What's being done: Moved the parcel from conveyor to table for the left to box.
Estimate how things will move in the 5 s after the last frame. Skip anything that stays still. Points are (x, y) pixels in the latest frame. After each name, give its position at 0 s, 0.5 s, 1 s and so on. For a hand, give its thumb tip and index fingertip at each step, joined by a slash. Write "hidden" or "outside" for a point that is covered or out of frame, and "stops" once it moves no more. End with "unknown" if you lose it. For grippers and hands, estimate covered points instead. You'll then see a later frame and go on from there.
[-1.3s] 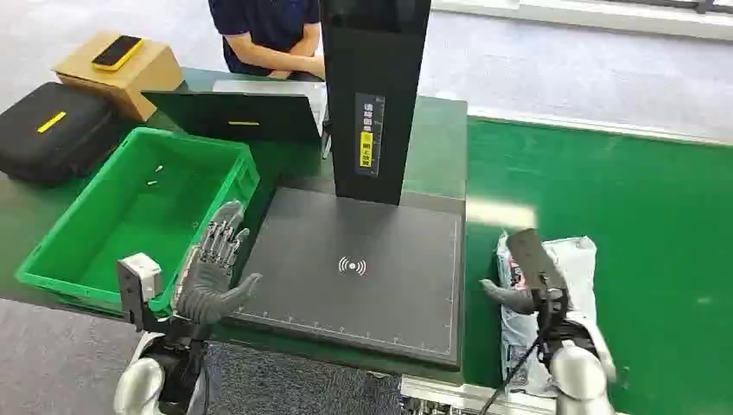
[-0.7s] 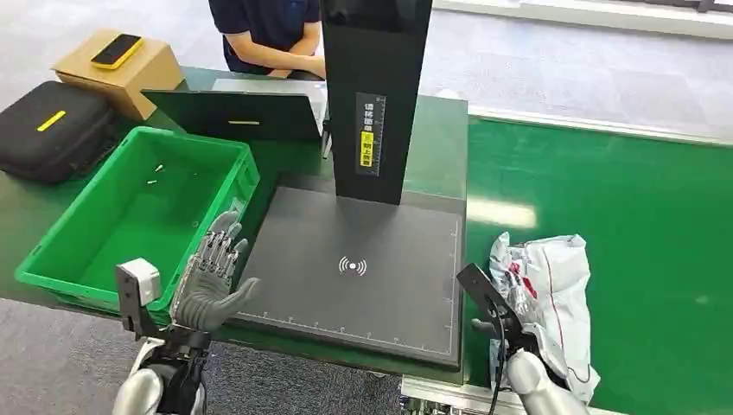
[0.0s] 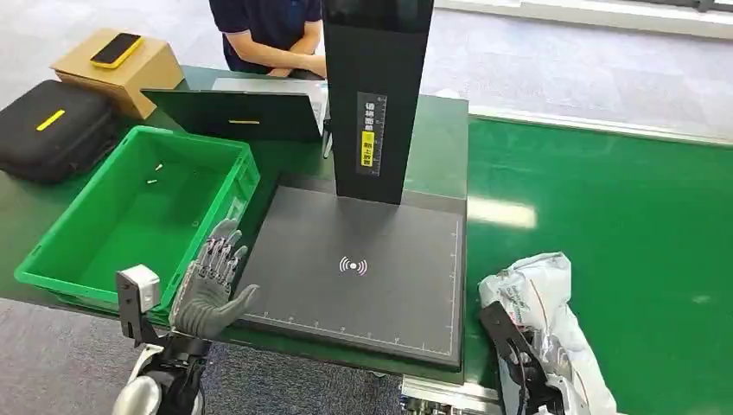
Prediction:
white plastic parcel with red print: (547, 340) (574, 279) (535, 230) (424, 249) (373, 268) (374, 273) (378, 273) (378, 273) (369, 260) (366, 223) (298, 207)
left robot hand: (257, 287)/(245, 246) (259, 281)/(248, 240) (265, 274)/(254, 231) (268, 272)/(258, 228) (265, 274)/(256, 231) (255, 283)/(245, 241) (309, 303)/(283, 229) (361, 294)/(362, 231) (372, 270)/(371, 229) (346, 227)/(323, 199) (248, 197)/(229, 188)
right robot hand: (503, 351)/(529, 328) (550, 285)/(572, 267) (527, 226)/(540, 210) (404, 243)/(401, 221) (346, 261)/(340, 225) (384, 234)/(420, 154) (482, 235)/(559, 183) (566, 267)/(663, 243) (598, 281)/(705, 272) stops

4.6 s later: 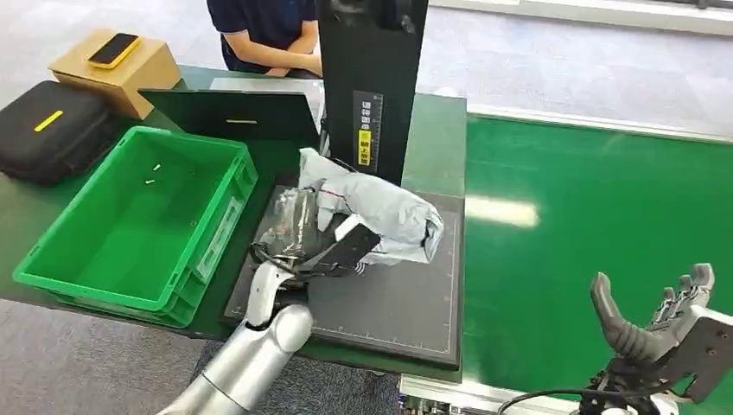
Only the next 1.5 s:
white plastic parcel with red print: (365, 214) (281, 205) (197, 196) (129, 189)
left robot hand: (340, 218)/(313, 191) (224, 191)/(208, 188) (109, 165)/(102, 184) (16, 143)/(18, 181)

